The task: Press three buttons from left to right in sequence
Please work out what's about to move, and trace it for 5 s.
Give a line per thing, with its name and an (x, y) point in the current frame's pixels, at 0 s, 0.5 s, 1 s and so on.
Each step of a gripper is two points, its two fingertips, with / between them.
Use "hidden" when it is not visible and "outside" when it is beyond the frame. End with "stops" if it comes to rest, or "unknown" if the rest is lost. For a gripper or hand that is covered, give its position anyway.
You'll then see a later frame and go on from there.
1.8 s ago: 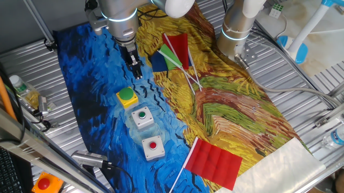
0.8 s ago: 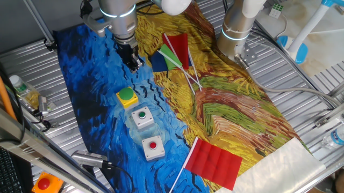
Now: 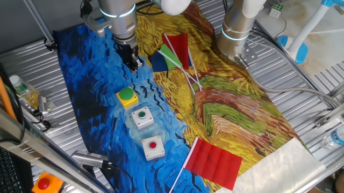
gripper: (133, 74)/(133, 74) (128, 77)/(128, 77) (115, 81)/(115, 81) (119, 88)/(119, 88) (120, 90)/(120, 90) (123, 89)/(123, 89) stops

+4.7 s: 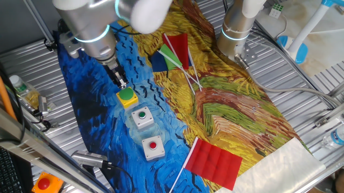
gripper: (124, 89)/(124, 89) (124, 88)/(124, 88) (124, 88)/(124, 88) (126, 88)/(126, 88) (125, 92)/(125, 92) (126, 96)/(126, 96) (127, 95)/(127, 95) (127, 96)/(127, 96) (128, 92)/(128, 92) (129, 91)/(129, 91) (131, 95)/(131, 95)

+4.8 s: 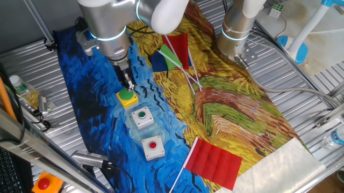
gripper: (130, 92)/(130, 92) (133, 98)/(133, 98) (133, 103)/(133, 103) stops

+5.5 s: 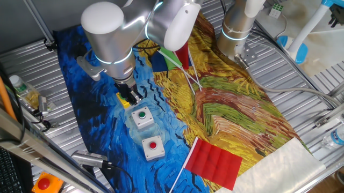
gripper: (133, 104)/(133, 104) (136, 108)/(133, 106) (146, 114)/(136, 106) (150, 120)/(137, 108) (152, 122)/(140, 111) (152, 123)/(143, 114) (153, 124)/(143, 115) (153, 125)/(144, 116) (153, 126)/(144, 117) (153, 125)/(144, 116) (153, 121)/(143, 112)

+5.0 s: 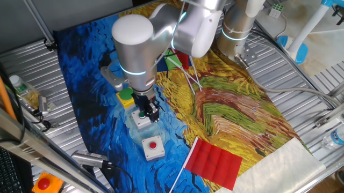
gripper: (153, 121)/(143, 112) (153, 120)/(143, 110) (153, 120)/(143, 110) (151, 125)/(142, 115) (151, 131)/(142, 120) (153, 137)/(145, 126) (154, 142)/(146, 130) (153, 143)/(146, 131) (153, 145)/(146, 134) stops

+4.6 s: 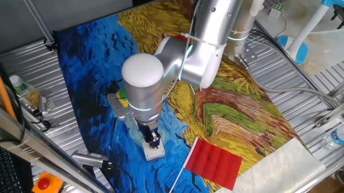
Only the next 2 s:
gripper: (153, 146)/(146, 135) (153, 146)/(145, 135) (153, 144)/(145, 132) (153, 142)/(145, 132) (152, 133)/(151, 131)

